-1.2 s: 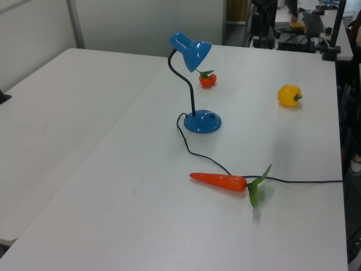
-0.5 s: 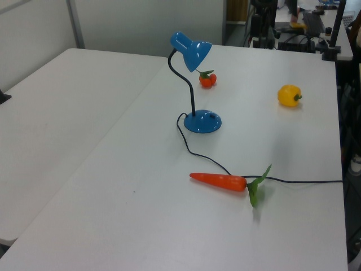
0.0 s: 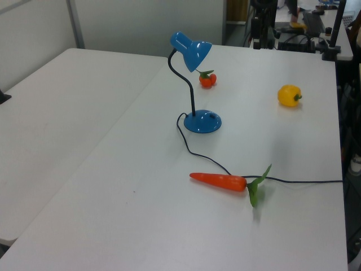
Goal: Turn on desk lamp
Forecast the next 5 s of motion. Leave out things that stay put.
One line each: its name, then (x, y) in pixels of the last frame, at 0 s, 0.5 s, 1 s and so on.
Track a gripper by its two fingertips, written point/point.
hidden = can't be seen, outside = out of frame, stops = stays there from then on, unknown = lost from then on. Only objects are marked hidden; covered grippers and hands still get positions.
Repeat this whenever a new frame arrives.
gripper: (264, 39)/(257, 49) (261, 47)/(260, 48) (262, 53)/(262, 53) (259, 81)/(259, 81) (251, 101)/(251, 101) (234, 110)/(234, 110) (221, 111)/(221, 111) (216, 112)/(216, 112) (214, 113)/(214, 113) (212, 114)/(212, 114) (209, 113)/(209, 113)

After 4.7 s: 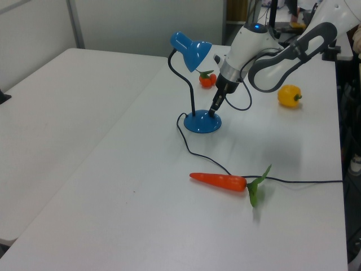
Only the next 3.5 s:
gripper: (211, 114)/(211, 114) (209, 113)/(209, 114) (208, 114)/(208, 114) (209, 114)/(209, 114) (235, 109)/(235, 109) (255, 78)/(255, 78) (262, 50)/(262, 51) (265, 40)/(263, 43)

